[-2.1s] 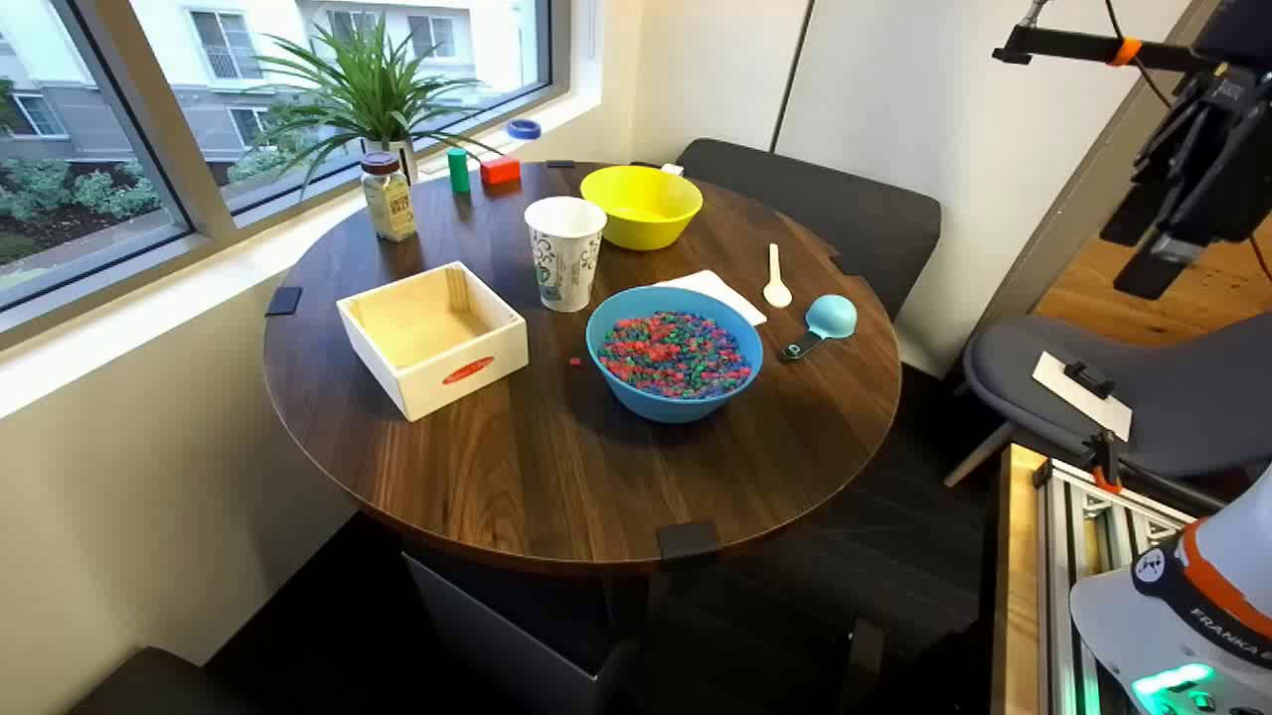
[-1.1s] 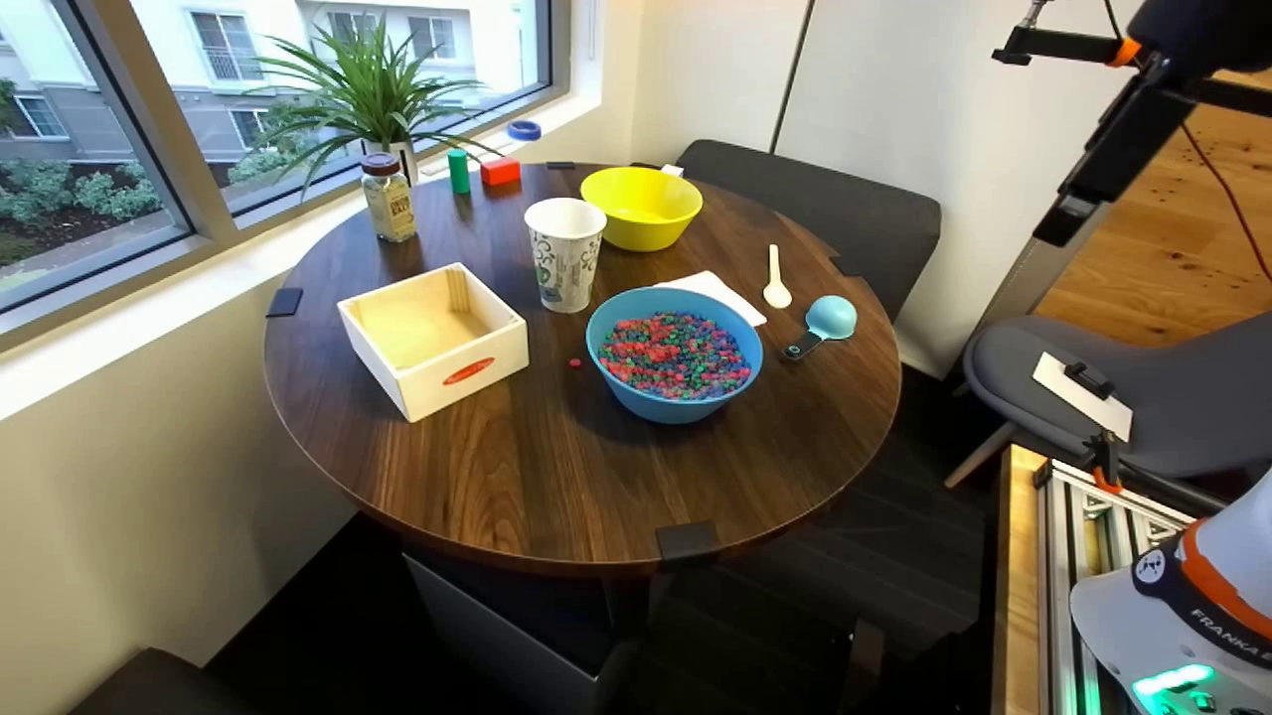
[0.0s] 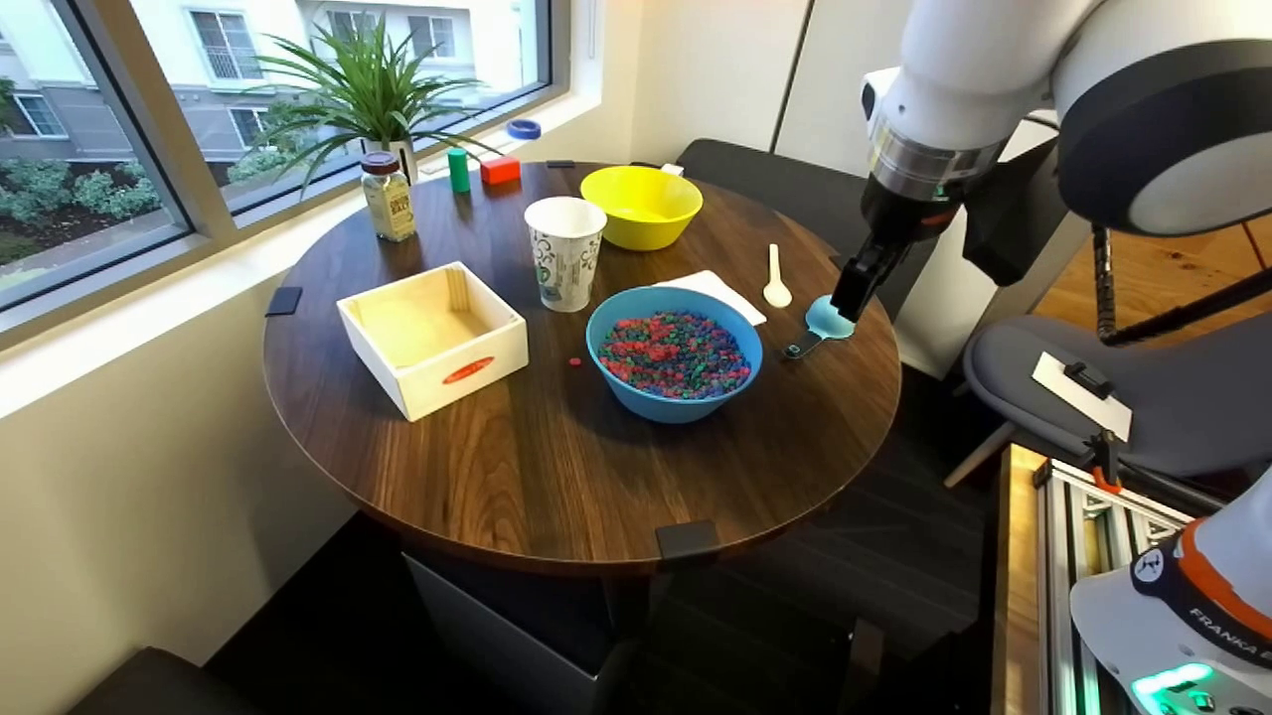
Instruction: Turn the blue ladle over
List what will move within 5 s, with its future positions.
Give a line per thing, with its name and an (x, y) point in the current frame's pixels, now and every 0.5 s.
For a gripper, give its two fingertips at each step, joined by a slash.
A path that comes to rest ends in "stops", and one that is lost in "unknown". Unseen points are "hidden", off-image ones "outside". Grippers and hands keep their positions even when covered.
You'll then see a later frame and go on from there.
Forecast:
blue ladle: (823, 324) (823, 324) (823, 324) (823, 324) (823, 324) (823, 324) (823, 324) (819, 326) (817, 320) (821, 308) (829, 298)
gripper: (891, 258)/(849, 313) (855, 280)/(812, 329) (844, 299)/(802, 347) (837, 313)/(797, 363) (829, 311)/(790, 363) (824, 310)/(786, 364) (822, 315)/(785, 370) (821, 318)/(785, 370) (810, 327)/(790, 355) (807, 309)/(797, 322) (809, 289)/(801, 299)

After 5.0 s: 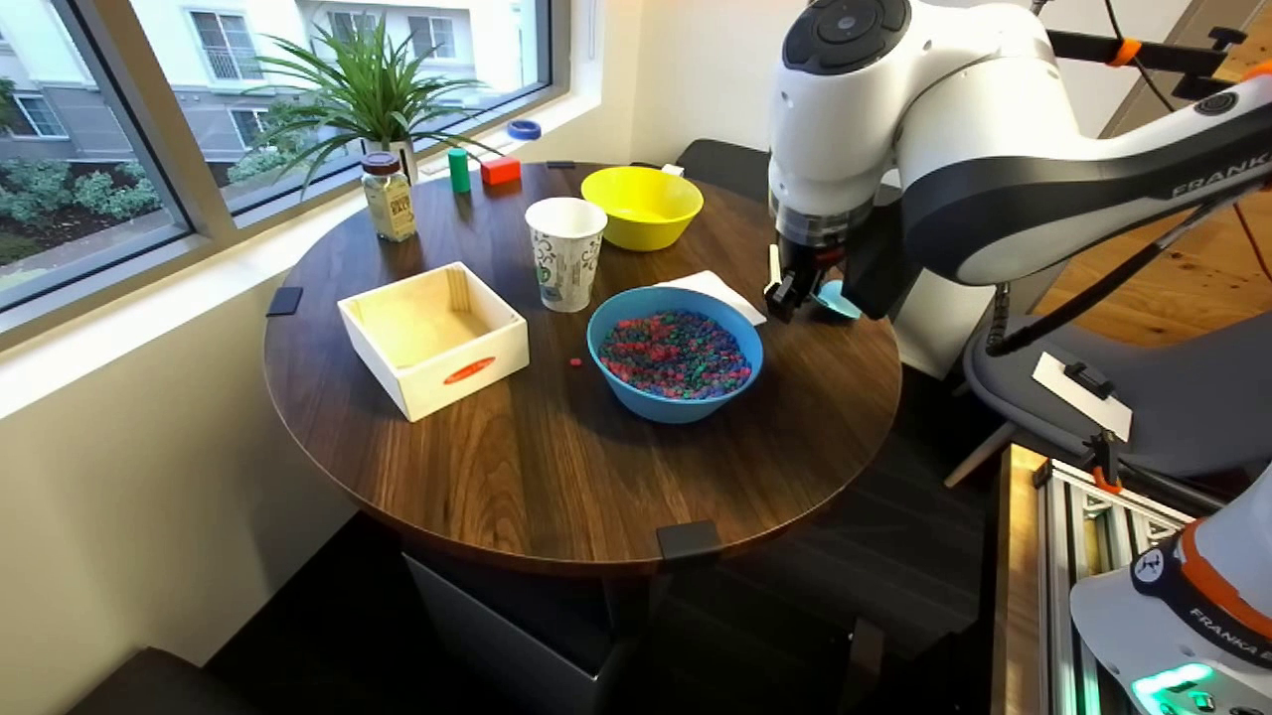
blue ladle: (829, 298) (840, 290) (849, 288) (852, 285) (839, 290) (827, 311) (823, 322) (820, 326) stops
gripper: (809, 289)/(801, 299) (829, 267)/(823, 274) (838, 259)/(833, 266) (849, 241)/(844, 247) (845, 243)/(840, 246) (836, 264)/(832, 265) (836, 274)/(832, 274) (834, 277)/(831, 276) stops

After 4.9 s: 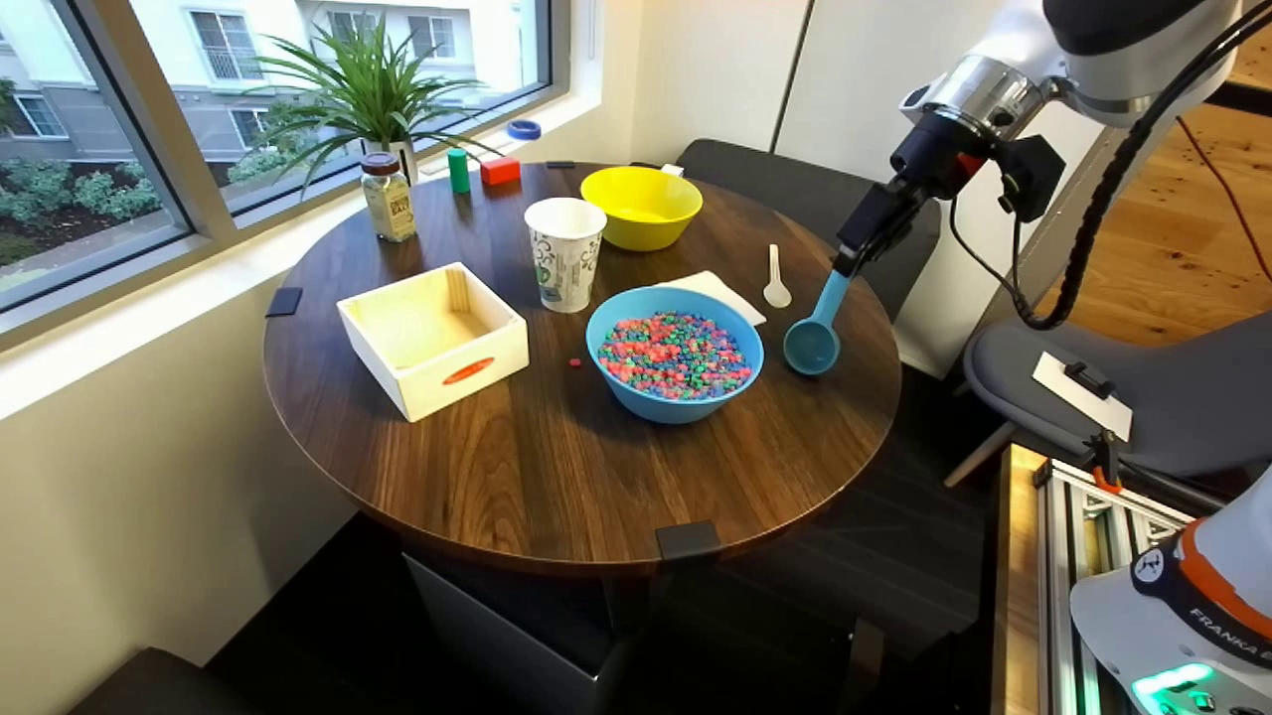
gripper: (836, 286)/(833, 285) (836, 286)/(833, 285) (842, 293)/(834, 290) (845, 292)/(835, 290) (850, 292)/(836, 291) (856, 291)/(835, 292) (859, 283)/(834, 286) (871, 260)/(836, 268) (910, 238)/(860, 245) (941, 230)/(882, 237) (950, 219)/(889, 229)

